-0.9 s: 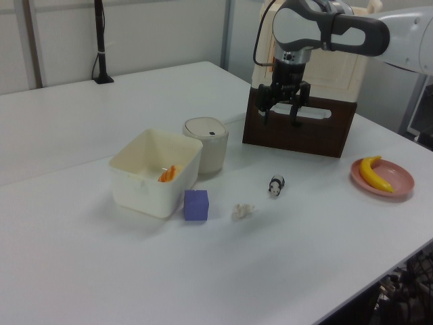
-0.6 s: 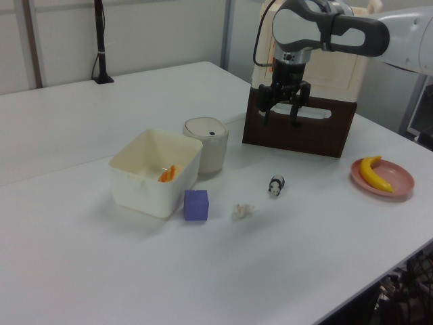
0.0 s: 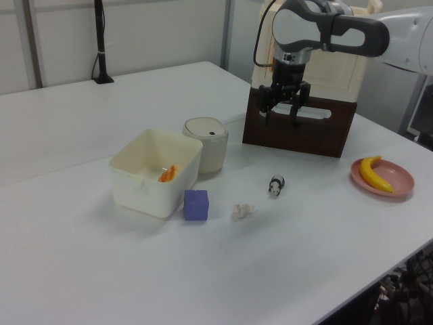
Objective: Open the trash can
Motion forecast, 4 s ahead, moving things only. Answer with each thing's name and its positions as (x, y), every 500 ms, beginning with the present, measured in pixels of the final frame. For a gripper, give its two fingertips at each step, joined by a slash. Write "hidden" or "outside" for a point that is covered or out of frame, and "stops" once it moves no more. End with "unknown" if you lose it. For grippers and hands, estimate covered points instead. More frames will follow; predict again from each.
gripper: (291, 120)/(265, 123) (283, 124)/(274, 126) (262, 108)/(258, 109) (232, 122)/(228, 122) (221, 131)/(218, 131) (220, 131)/(216, 131) (218, 124)/(213, 124) (210, 128)/(205, 128) (225, 119)/(217, 119)

